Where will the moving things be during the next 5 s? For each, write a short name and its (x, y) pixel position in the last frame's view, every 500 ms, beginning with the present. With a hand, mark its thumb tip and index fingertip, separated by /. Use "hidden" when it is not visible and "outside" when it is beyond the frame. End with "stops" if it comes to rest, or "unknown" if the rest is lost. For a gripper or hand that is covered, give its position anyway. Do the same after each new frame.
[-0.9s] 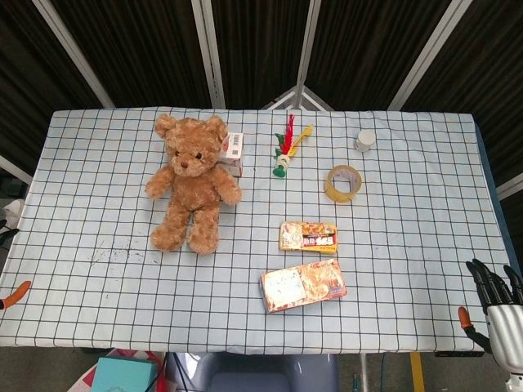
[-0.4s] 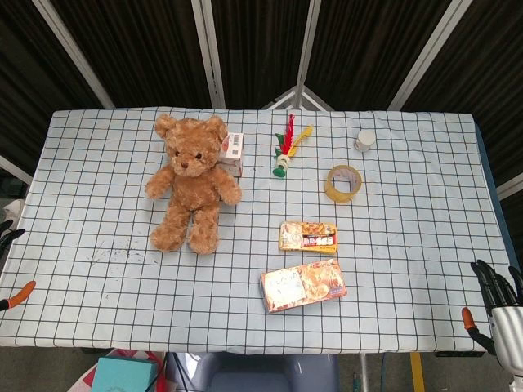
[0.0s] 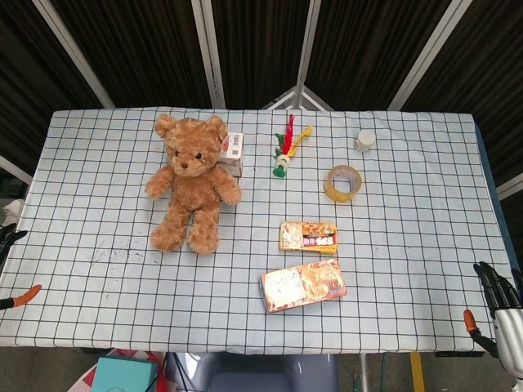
left robot hand: (41, 287)/(27, 232) (81, 258)/(64, 211) (113, 216)/(101, 186) (146, 194)/(133, 173) (157, 190)/(149, 172) (168, 190)/(161, 168) (169, 185)/(166, 167) (169, 186)/(163, 171) (159, 180)/(154, 168) stops
right robot hand: (467, 310)/(475, 265) (469, 308)/(480, 262) (479, 306)/(492, 261) (485, 305)/(500, 260) stops

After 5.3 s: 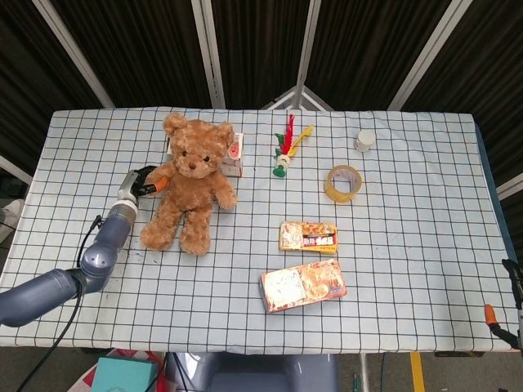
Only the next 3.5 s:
left robot hand: (167, 180)/(160, 169) (163, 188)/(157, 177) (168, 187)/(162, 175) (166, 189)/(160, 177) (171, 187)/(158, 171) (154, 195)/(129, 168) (90, 211)/(64, 174) (5, 263)/(0, 225)

